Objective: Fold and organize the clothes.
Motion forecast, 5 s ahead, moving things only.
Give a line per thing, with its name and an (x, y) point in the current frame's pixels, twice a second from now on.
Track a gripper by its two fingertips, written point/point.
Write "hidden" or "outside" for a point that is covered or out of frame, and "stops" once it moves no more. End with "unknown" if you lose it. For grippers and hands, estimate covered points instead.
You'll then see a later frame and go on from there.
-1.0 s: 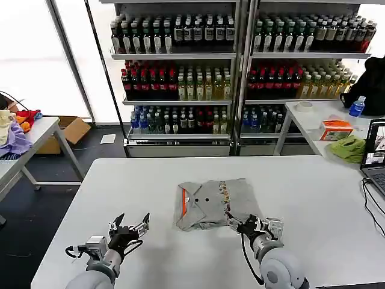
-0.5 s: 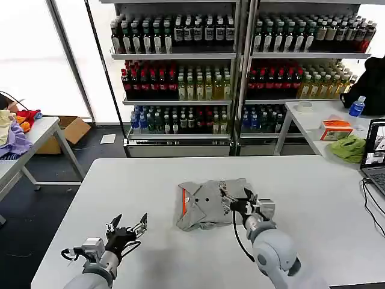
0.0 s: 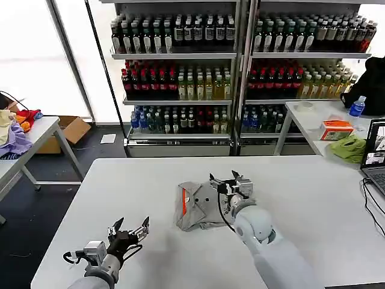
robot's left gripper: (128, 218)/(149, 217) (129, 218)/(150, 217) (129, 218)/(150, 217) (128, 219)/(149, 218) (128, 219)/(149, 218) (129, 220)/(150, 220) (129, 220)/(150, 219) (123, 214)/(145, 213) (115, 199)/(138, 197) (118, 194)/(141, 194) (123, 193)/(146, 193)
robot's right gripper: (212, 173)/(231, 170) (200, 176)/(218, 172) (197, 184)/(214, 179) (197, 187)/(214, 183) (196, 184)/(213, 179) (192, 188)/(210, 183) (193, 194)/(211, 189) (200, 183)/(219, 179) (249, 176)/(271, 176) (288, 191)/(313, 195) (297, 200)/(323, 205)

